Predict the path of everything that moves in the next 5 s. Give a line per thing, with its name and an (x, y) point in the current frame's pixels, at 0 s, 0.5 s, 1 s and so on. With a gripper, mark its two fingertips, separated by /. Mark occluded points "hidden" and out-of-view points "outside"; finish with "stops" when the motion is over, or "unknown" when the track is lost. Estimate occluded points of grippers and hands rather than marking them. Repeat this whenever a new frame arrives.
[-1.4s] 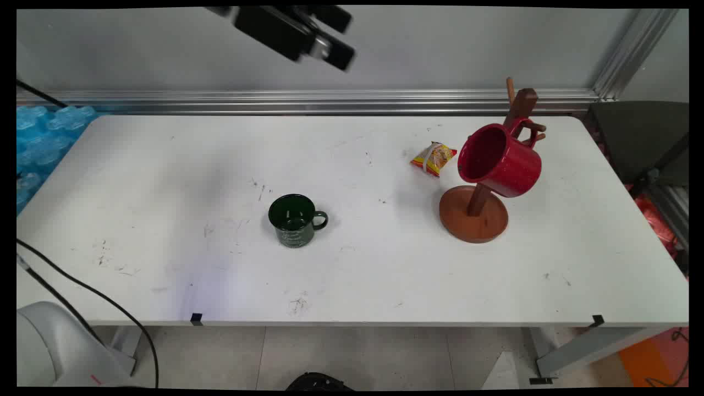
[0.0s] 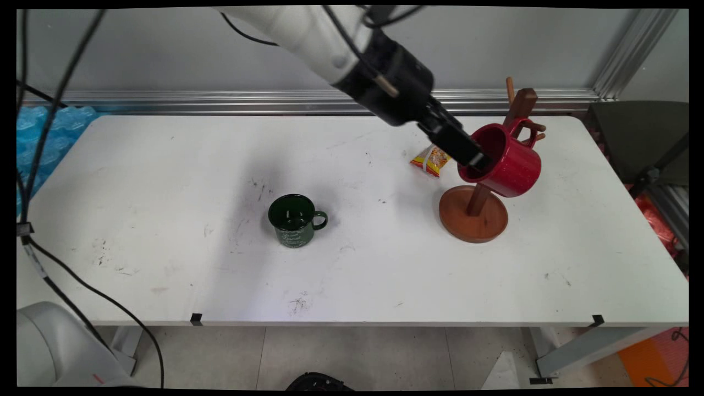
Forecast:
red mug: (500, 160) (500, 160) (500, 160) (502, 160) (507, 160) (518, 160) (521, 161) (482, 162) (407, 146) (349, 124) (336, 144)
robot gripper: (485, 166)/(464, 136) (507, 174)/(484, 146) (528, 182)/(505, 157) (531, 178)/(515, 162) (531, 171)/(523, 164) (542, 171)/(534, 164) (546, 174)/(537, 167) (501, 181)/(495, 174) (416, 169)/(412, 162) (353, 147)/(351, 141) (340, 163)/(338, 157)

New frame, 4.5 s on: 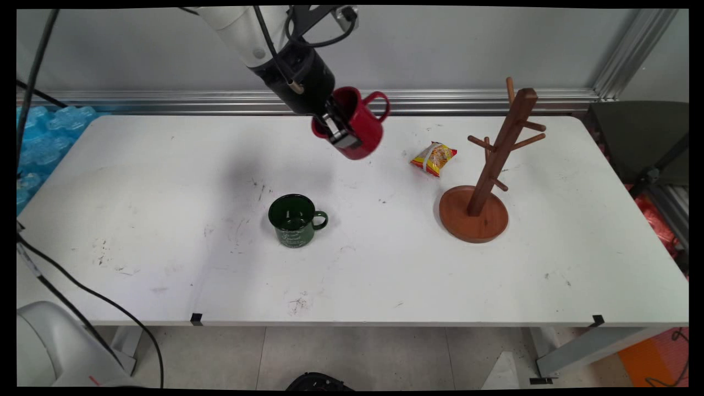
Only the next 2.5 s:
red mug: (350, 123) (337, 142) (324, 162) (317, 176) (317, 181) (317, 185)
robot gripper: (354, 146)/(352, 140) (341, 162)/(339, 156) (328, 178)/(326, 172) (322, 192)/(319, 184) (325, 201)/(314, 184) (328, 208)/(310, 185)

